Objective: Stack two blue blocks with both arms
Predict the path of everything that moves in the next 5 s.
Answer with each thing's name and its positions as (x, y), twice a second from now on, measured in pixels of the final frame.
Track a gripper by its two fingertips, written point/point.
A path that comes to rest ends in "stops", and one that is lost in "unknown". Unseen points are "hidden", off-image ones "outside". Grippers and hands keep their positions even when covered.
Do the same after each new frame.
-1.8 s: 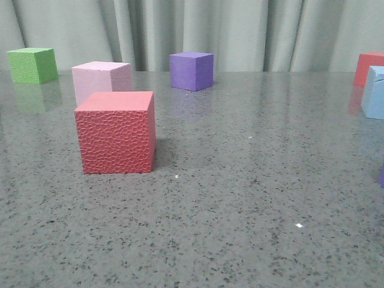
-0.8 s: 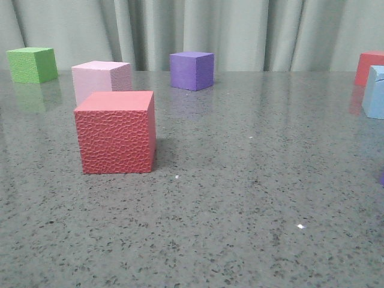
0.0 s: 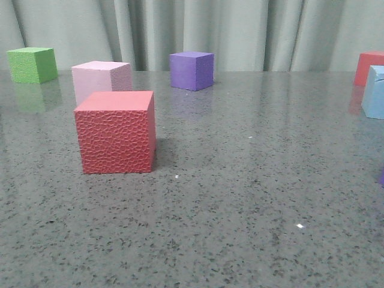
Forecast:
light blue block with creased corner: (383, 92) (383, 92) (383, 92) (383, 92) (383, 92) (383, 92) (383, 92) (383, 92) (383, 92) (379, 73) (313, 50)
robot's right gripper: outside outside outside outside outside outside outside (371, 78)/outside (369, 90)/outside (373, 85)/outside (286, 31)/(320, 36)

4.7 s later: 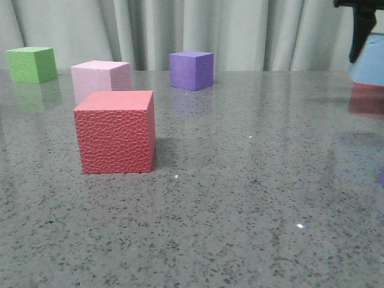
light blue block with creased corner: (376, 60) (271, 43) (250, 65) (237, 81) (234, 87) (231, 91) stops
robot's right gripper: (357, 58)/outside (246, 42)/(279, 47) (216, 73)/(249, 76) (218, 79)/(251, 82) (210, 83)/(251, 87) (210, 53)/(254, 58) outside outside outside outside outside

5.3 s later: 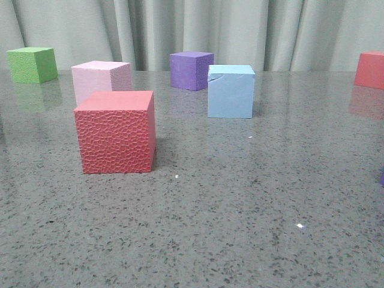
light blue block: hidden hidden hidden hidden hidden hidden hidden (44, 1) (118, 7) (190, 15) (229, 21)

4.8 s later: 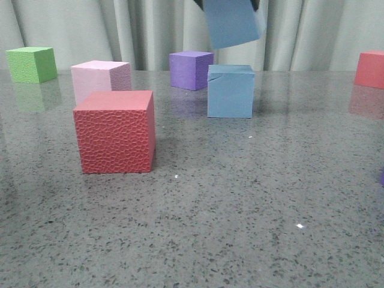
light blue block: (234, 20) (226, 21) (226, 22) (226, 27) (227, 30) (229, 33) (227, 32) (226, 34) (228, 34) (229, 42) (229, 44)
robot's left gripper: outside outside outside outside (208, 5)/outside (207, 5)/outside (207, 5)/outside (205, 6)/(233, 1) (205, 7)/(233, 1) (210, 19)/(237, 14) (209, 19)/(237, 14)

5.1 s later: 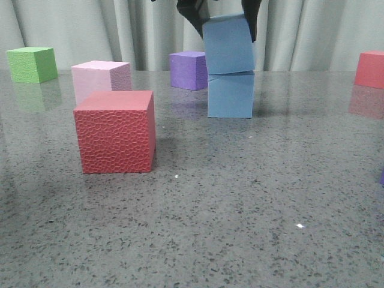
robot's left gripper: (208, 19)/(239, 14) (206, 17)/(254, 8) outside outside outside outside outside outside outside outside outside

